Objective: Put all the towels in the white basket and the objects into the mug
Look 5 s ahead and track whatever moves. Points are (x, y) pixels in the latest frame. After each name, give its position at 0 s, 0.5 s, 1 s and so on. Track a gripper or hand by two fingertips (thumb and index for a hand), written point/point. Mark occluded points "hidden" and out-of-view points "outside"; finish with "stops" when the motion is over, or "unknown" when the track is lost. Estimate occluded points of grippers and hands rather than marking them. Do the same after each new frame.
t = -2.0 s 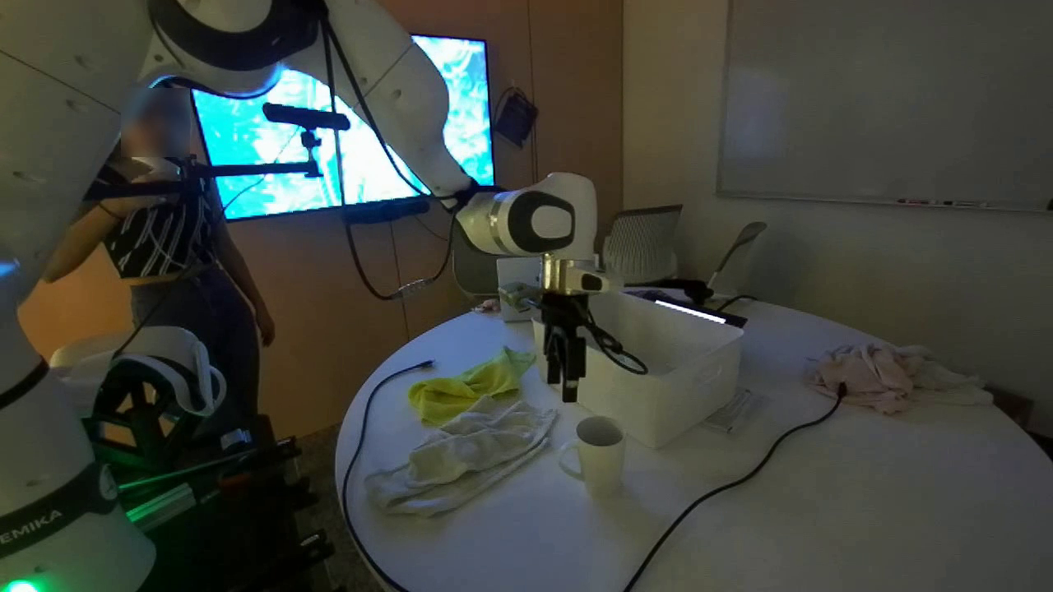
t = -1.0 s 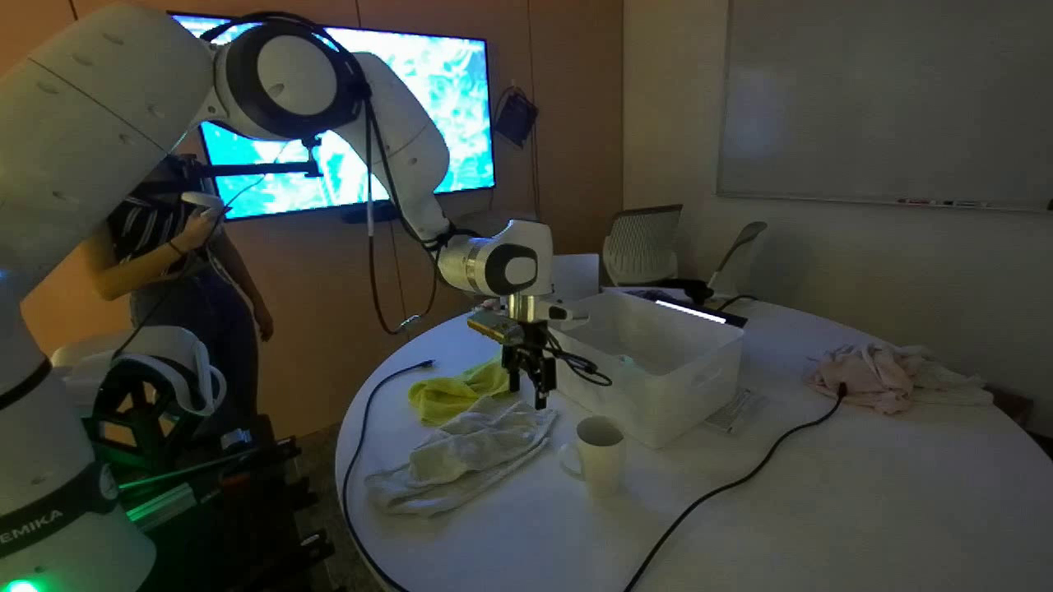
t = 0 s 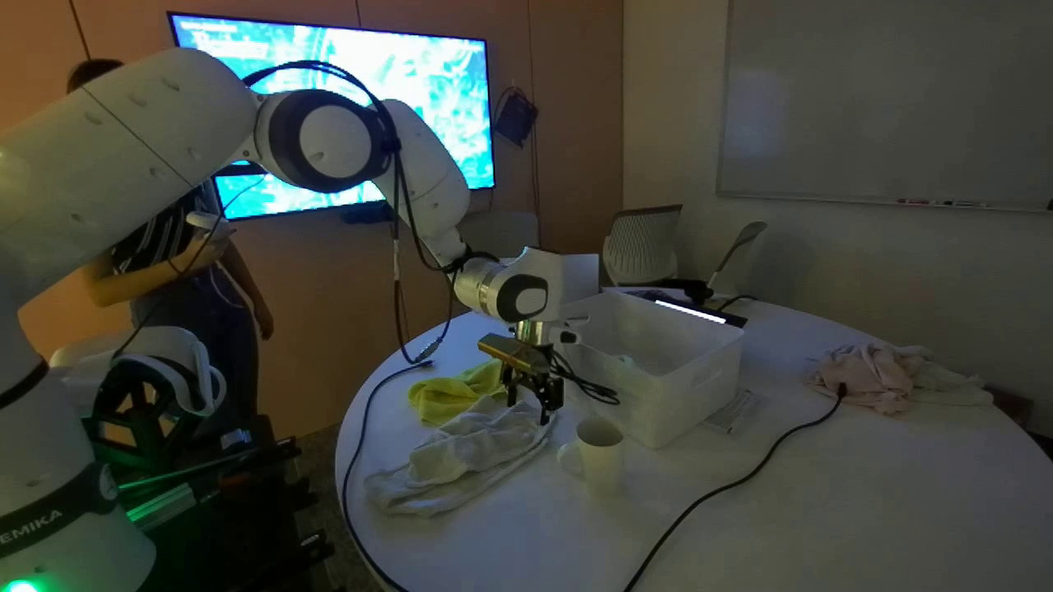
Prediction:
white towel: (464, 459) (464, 459) (464, 459) (476, 457) (489, 455) (502, 448) (522, 419) (539, 388) (533, 334) (544, 306) (574, 283)
hand on the left: (217, 227)/(230, 233) (215, 228)/(228, 235) (204, 224)/(216, 232) outside outside outside outside (150, 47)/(162, 55) (160, 8)/(173, 16) (184, 4)/(199, 10) (210, 4)/(224, 12)
gripper: (544, 423)/(513, 407) (547, 433)/(517, 415) (547, 433)/(521, 416) (547, 429)/(538, 422) (557, 428)/(555, 426) (586, 400)/(584, 398) (568, 333)/(566, 332) (551, 267)/(549, 266) (539, 213)/(538, 212) (554, 181)/(552, 181) (586, 152)/(585, 152)

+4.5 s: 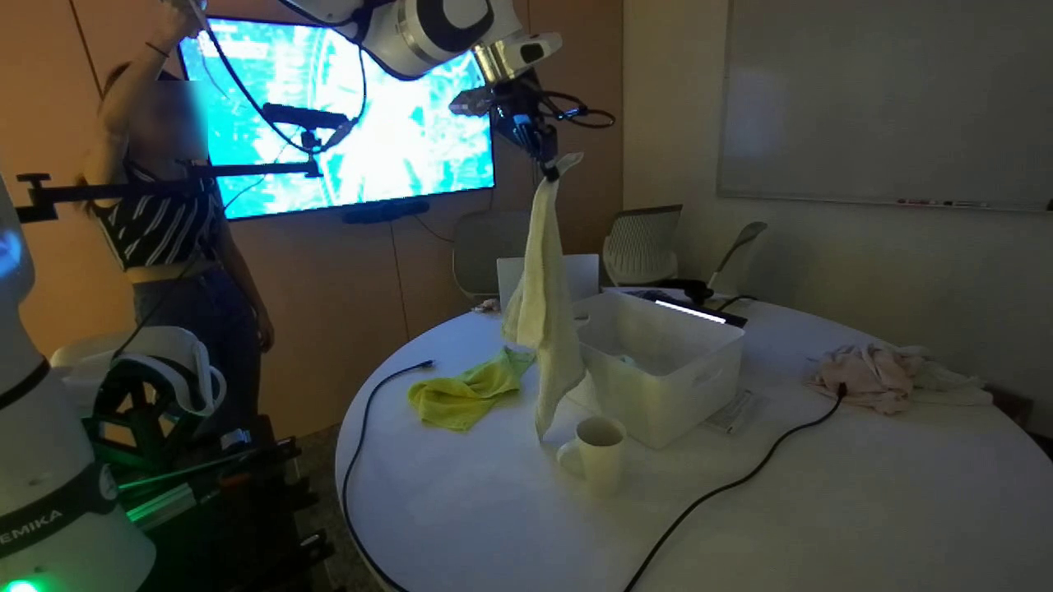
white towel: (545, 304) (576, 282) (608, 260) (634, 240) (656, 267) (665, 367) stops
hand on the left: (186, 3)/(201, 10) (211, 4)/(226, 12) (237, 5)/(252, 14) outside outside outside outside outside outside (143, 165)/(158, 170) (152, 191)/(166, 197)
hand on the right: (260, 339)/(265, 352) (263, 337)/(268, 350) (266, 336)/(271, 349) (265, 335)/(270, 349) (263, 336)/(268, 349) (262, 337)/(267, 350) (261, 337)/(266, 350) (259, 335)/(264, 348) (262, 332)/(268, 345) (279, 326)/(286, 339) (300, 320)/(306, 333)
gripper: (556, 179)/(554, 179) (589, 151)/(588, 150) (624, 125)/(623, 123) (652, 109)/(652, 108) (659, 116)/(658, 113) (656, 159)/(651, 147) (640, 209)/(631, 201) (610, 267)/(601, 259) (575, 331)/(569, 318) (552, 379)/(553, 357) (537, 386)/(550, 360)

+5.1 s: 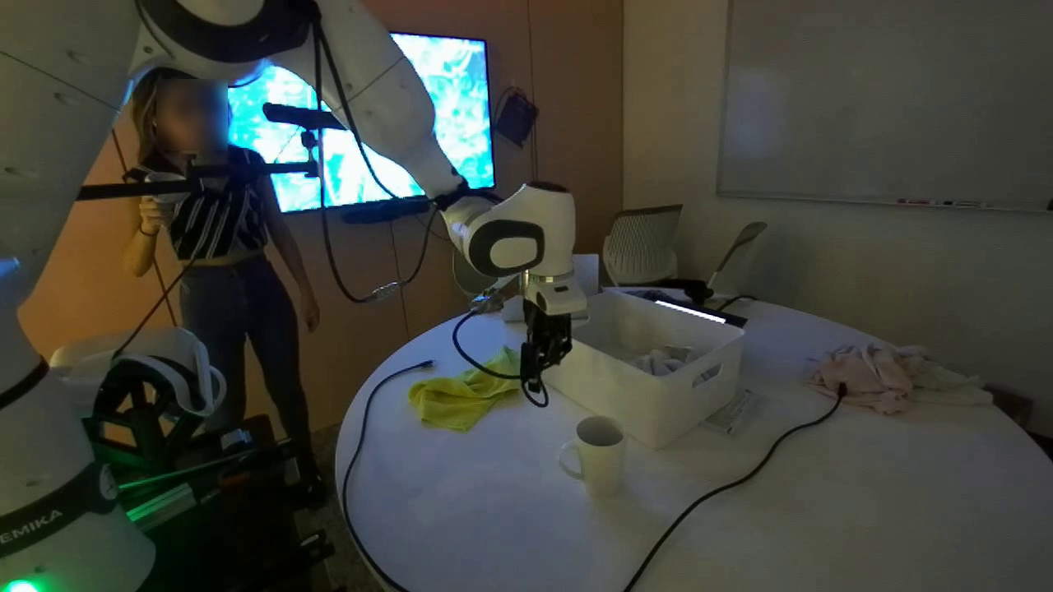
hand on the left: (153, 199)/(166, 206) (154, 208)/(170, 213) (154, 215)/(172, 219) (152, 214)/(170, 221) (157, 216)/(174, 225) (161, 219)/(178, 229) (163, 226)/(179, 237) (161, 235)/(178, 246) stops
gripper: (537, 390)/(554, 365) (543, 414)/(573, 390) (543, 428)/(580, 408) (543, 435)/(584, 416) (551, 441)/(593, 422) (551, 441)/(593, 422) (557, 443)/(598, 424) (560, 455)/(603, 438) (563, 466)/(606, 451) (562, 472)/(605, 459) (570, 471)/(602, 461)

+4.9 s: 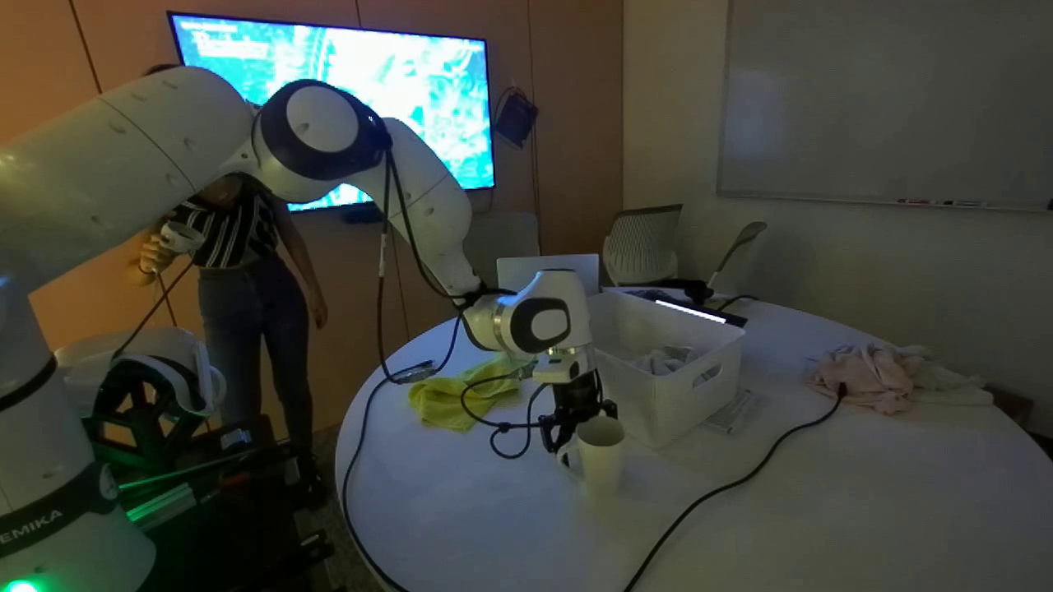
hand on the left: (158, 242)/(174, 252) (160, 240)/(176, 250) (169, 224)/(184, 234) (184, 199)/(197, 207) outside outside outside outside outside outside outside
hand on the right: (314, 314)/(321, 327) (314, 314)/(321, 327) (314, 317)/(320, 330) (312, 320)/(318, 334) (309, 321)/(315, 336) (299, 323)/(306, 336) (291, 324)/(298, 337) stops
gripper: (569, 471)/(603, 461) (577, 469)/(599, 463) (585, 469)/(593, 466) (577, 435)/(583, 432) (576, 387)/(581, 384) (595, 378)/(599, 374) (614, 406)/(618, 403) (618, 432)/(621, 428) (618, 433)/(621, 429) (621, 430)/(624, 426) (624, 426)/(627, 421)

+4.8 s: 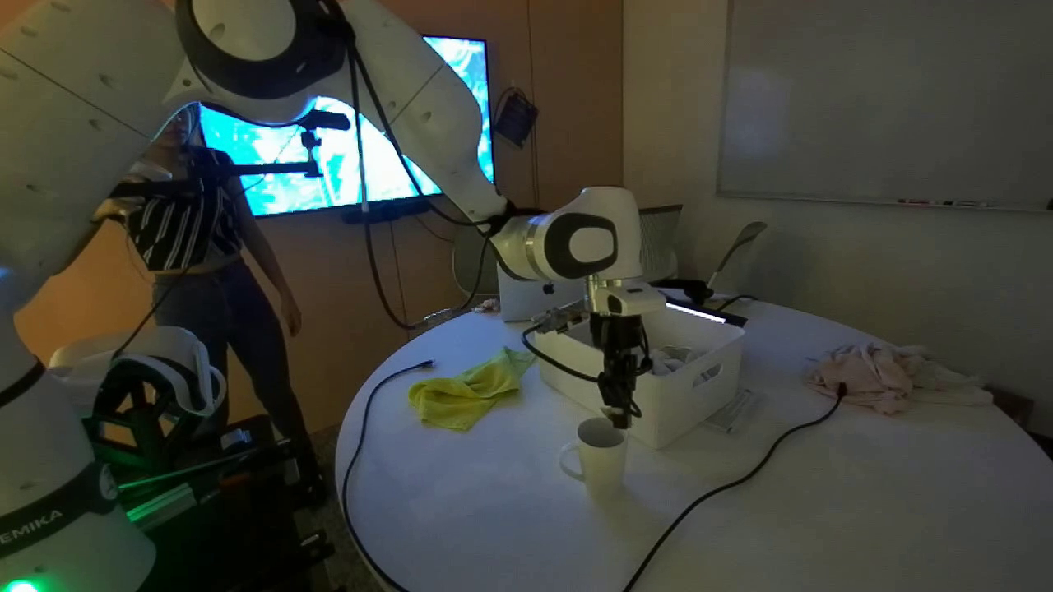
hand on the left: outside outside (145, 158)/(161, 163) (158, 161)/(175, 168) (168, 178)/(183, 186) (176, 196)/(189, 203) (185, 199)/(197, 208) (192, 203)/(204, 213) (192, 219)/(204, 227) (191, 230)/(202, 239) (179, 216)/(192, 225)
gripper: (623, 427)/(626, 423) (622, 428)/(629, 416) (612, 415)/(620, 394) (557, 386)/(552, 366) (508, 393)/(499, 373) (485, 395)/(473, 374) (469, 407)/(457, 383) (469, 410)/(458, 386) (465, 415)/(455, 391) (471, 432)/(463, 409) (478, 438)/(475, 422)

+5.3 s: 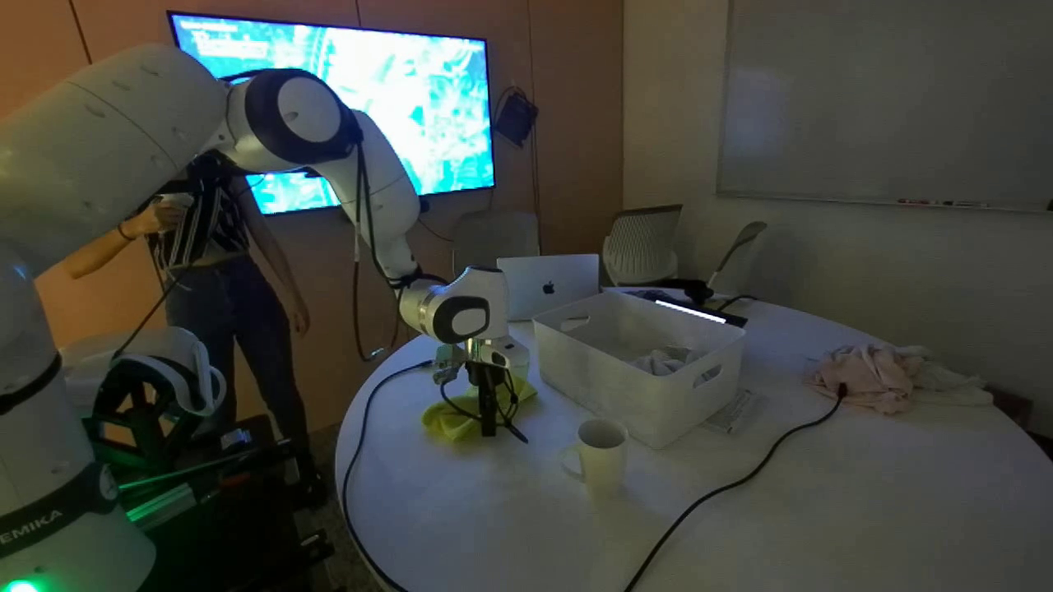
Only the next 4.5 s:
yellow towel: (477, 406) (495, 410) (511, 408) (523, 389) (534, 375) (539, 344) (547, 307) (569, 289) (582, 289) (591, 295)
hand on the left: (174, 202)/(188, 211) outside outside outside (168, 82)/(183, 92) (210, 66)/(225, 75) (259, 50)/(275, 58) (298, 46)/(310, 55) outside outside
gripper: (488, 439)/(487, 430) (513, 424)/(513, 423) (528, 396)/(528, 396) (533, 346)/(533, 346) (534, 300)/(534, 300) (539, 264)/(539, 264) (553, 228)/(553, 228) (574, 213)/(574, 213) (591, 213)/(591, 213) (599, 224)/(598, 224)

